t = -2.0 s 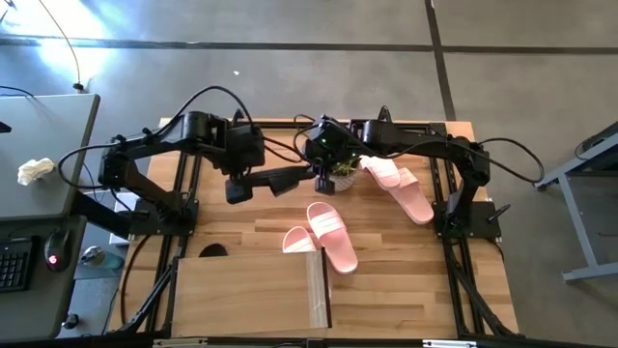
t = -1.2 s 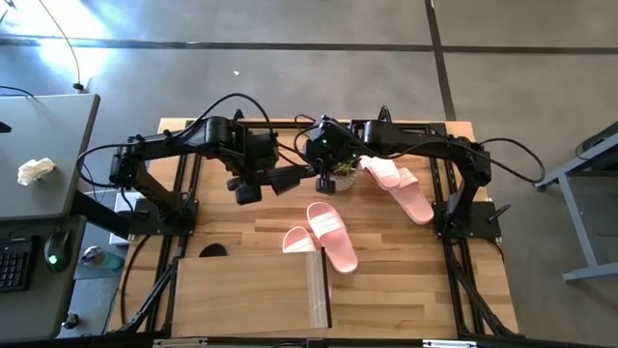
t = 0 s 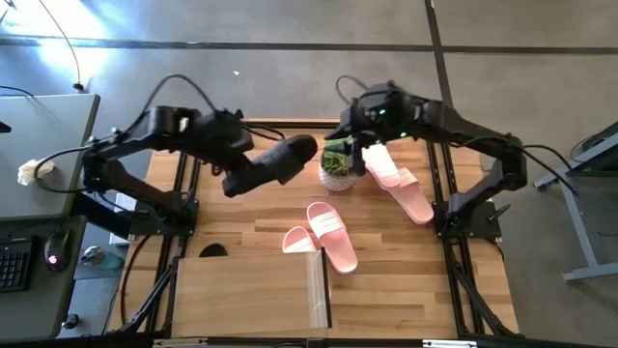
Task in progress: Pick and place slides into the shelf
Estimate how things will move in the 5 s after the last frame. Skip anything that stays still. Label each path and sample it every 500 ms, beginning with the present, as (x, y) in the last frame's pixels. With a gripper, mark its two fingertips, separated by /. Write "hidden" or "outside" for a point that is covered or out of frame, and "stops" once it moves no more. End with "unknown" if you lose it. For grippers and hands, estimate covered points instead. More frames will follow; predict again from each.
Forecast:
black slide sandal: (277, 162) (274, 124) (288, 119) (303, 118) (311, 121) (302, 128) (289, 143) (279, 148) (269, 154) stops
robot's left gripper: (252, 165)/(254, 168) (256, 135)/(257, 139) (275, 131)/(276, 135) (288, 133)/(289, 137) (293, 137)/(295, 141) (271, 134)/(274, 149) (236, 110)/(243, 122) (242, 119)/(244, 131) (246, 125)/(247, 138) (248, 122)/(251, 134) (251, 131)/(252, 138)
robot's right gripper: (325, 150)/(325, 141) (327, 139)/(325, 131) (311, 145)/(308, 136) (309, 145)/(306, 131) (307, 140)/(306, 134) (303, 142)/(303, 140) (297, 162)/(297, 160) (287, 170)/(287, 168) stops

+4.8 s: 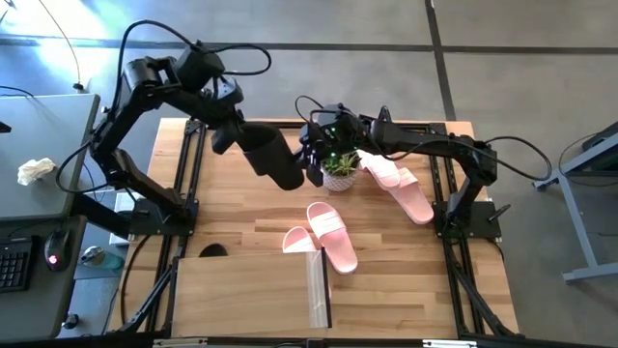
black slide sandal: (269, 156) (271, 158) (272, 157) (273, 158) (272, 172) (258, 203) (246, 227) (239, 244) (243, 257) (244, 265) (244, 269)
robot's left gripper: (251, 131)/(253, 139) (251, 131)/(253, 137) (250, 128)/(252, 132) (250, 128)/(251, 130) (253, 137)/(253, 138) (249, 174)/(249, 175) (236, 203)/(236, 204) (236, 217)/(236, 218) (241, 231)/(241, 232) (245, 242)/(245, 243) (241, 241)/(242, 246)
robot's right gripper: (288, 166)/(288, 164) (291, 169)/(292, 166) (291, 168)/(292, 166) (291, 169)/(292, 162) (317, 170)/(319, 154) (340, 163)/(343, 148) (340, 179)/(343, 166) (332, 188)/(335, 175) stops

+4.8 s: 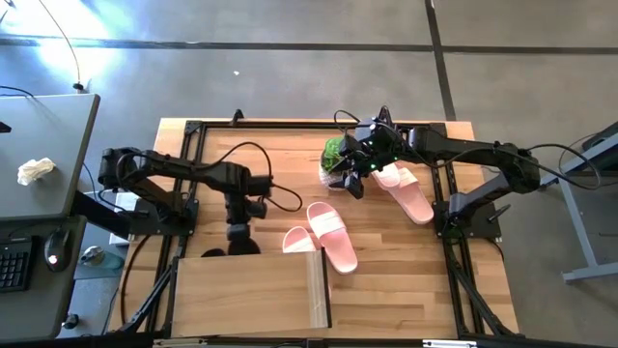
black slide sandal: (244, 269) (245, 269) (245, 269) (245, 269) (245, 269) (245, 269) (245, 271) (244, 274) (244, 274) (242, 278) (238, 283)
robot's left gripper: (242, 243)/(242, 246) (241, 237)/(242, 246) (241, 229)/(244, 240) (251, 216)/(254, 227) (260, 210)/(261, 211) (259, 226)/(259, 226) (254, 241)/(254, 241) (254, 239)/(254, 239) (248, 233)/(248, 233) (246, 247)/(246, 247) (241, 250)/(241, 250)

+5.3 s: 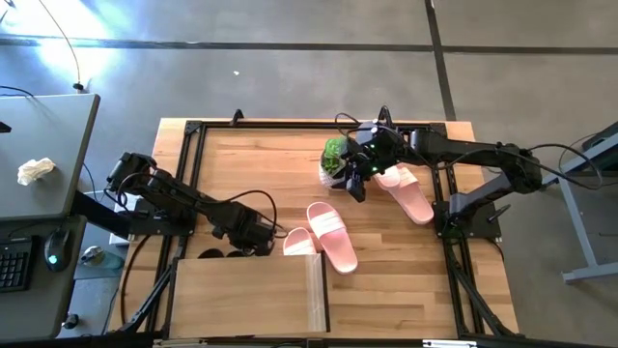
pink slide with white stripes: (332, 238) (332, 238) (332, 238) (332, 238) (332, 238) (332, 238) (332, 238) (332, 237) (341, 237) (355, 251) (358, 261)
robot's left gripper: (248, 247)/(248, 247) (254, 245)/(254, 245) (266, 228)/(266, 228) (289, 209)/(292, 211) (278, 215)/(287, 219) (278, 221)/(286, 225) (277, 222)/(286, 226) (277, 223)/(286, 226) (277, 224)/(285, 228) (282, 225)/(290, 229) (284, 227)/(291, 231)
robot's right gripper: (332, 187)/(333, 180) (341, 193)/(341, 189) (356, 201)/(356, 196) (350, 213)/(349, 201) (349, 219)/(349, 209) (347, 222)/(347, 214) (342, 233)/(342, 225) (340, 226)/(341, 218) (342, 223)/(342, 222) (362, 241)/(362, 240) (365, 252)/(366, 245)

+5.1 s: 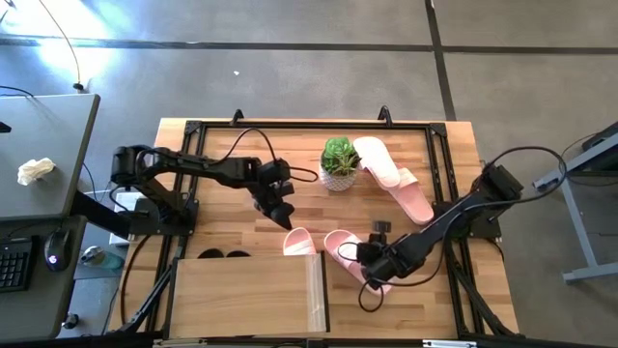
pink slide with white stripes: (305, 264) (305, 264) (305, 264) (305, 264) (305, 264) (305, 264) (305, 263) (305, 263) (302, 261) (291, 258) (278, 259)
robot's left gripper: (285, 226)/(291, 230) (289, 216)/(297, 221) (290, 220)/(298, 226) (292, 225)/(298, 231) (294, 229)/(299, 235) (294, 230)/(298, 236) (294, 231)/(297, 237) (296, 231)/(297, 233) (295, 230)/(295, 230) (281, 227)/(281, 228) (277, 228)/(277, 228)
robot's right gripper: (365, 255)/(367, 245) (379, 253)/(383, 238) (375, 256)/(380, 245) (374, 256)/(381, 246) (370, 247)/(377, 237) (369, 246)/(376, 236) (370, 245)/(376, 234) (372, 243)/(378, 233) (371, 242)/(378, 231) stops

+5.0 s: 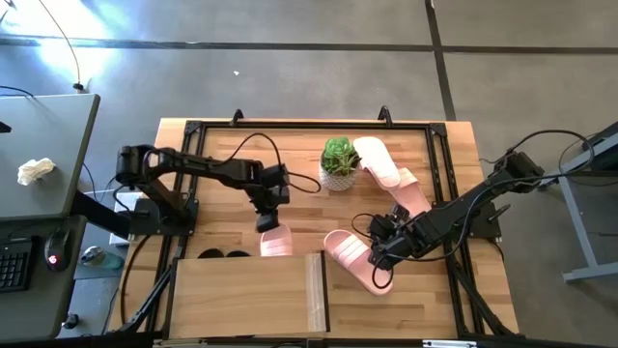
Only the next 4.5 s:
pink slide with white stripes: (278, 259) (274, 276) (273, 280) stops
robot's left gripper: (277, 228)/(277, 228) (276, 247)/(276, 247) (275, 252)/(275, 252) (275, 251)/(274, 253) (277, 241)/(275, 252) (279, 230)/(279, 243) (285, 214)/(287, 223) (283, 218)/(285, 226) stops
robot's right gripper: (369, 240)/(375, 229) (368, 238)/(374, 227) (368, 239)/(374, 228) (367, 239)/(373, 228) (367, 239)/(372, 228) (366, 239)/(372, 228) (336, 232)/(337, 229) (324, 244)/(324, 244) (328, 258)/(328, 258) (328, 245)/(328, 245)

